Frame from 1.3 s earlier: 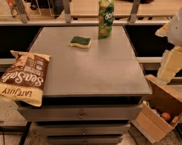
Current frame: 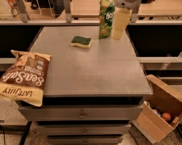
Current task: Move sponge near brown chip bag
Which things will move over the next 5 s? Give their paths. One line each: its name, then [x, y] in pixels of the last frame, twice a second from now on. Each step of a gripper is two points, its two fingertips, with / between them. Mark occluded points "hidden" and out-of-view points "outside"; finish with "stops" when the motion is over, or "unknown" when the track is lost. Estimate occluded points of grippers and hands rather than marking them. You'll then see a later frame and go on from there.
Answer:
robot gripper with cream fingers: [115, 42]/[113, 26] [105, 42]/[103, 26] [94, 42]/[93, 26] [85, 43]/[84, 28] [79, 47]/[79, 32] [77, 50]/[78, 34] [77, 52]/[77, 36] [77, 54]/[78, 38] [78, 54]/[79, 38] [79, 54]/[81, 38] [81, 50]/[82, 39]

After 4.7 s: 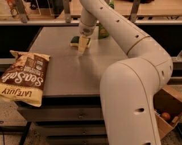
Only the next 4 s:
green and yellow sponge: [81, 42] [80, 43] [79, 44] [77, 45] [73, 49] [68, 52] [61, 57] [56, 64] [60, 71]
robot gripper with cream fingers: [80, 54]/[81, 39] [81, 48]/[82, 40] [81, 45]/[82, 41] [80, 45]/[80, 42] [76, 49]/[76, 45] [72, 52]/[72, 48] [65, 56]/[65, 52] [59, 63]/[58, 56] [57, 70]/[55, 54]

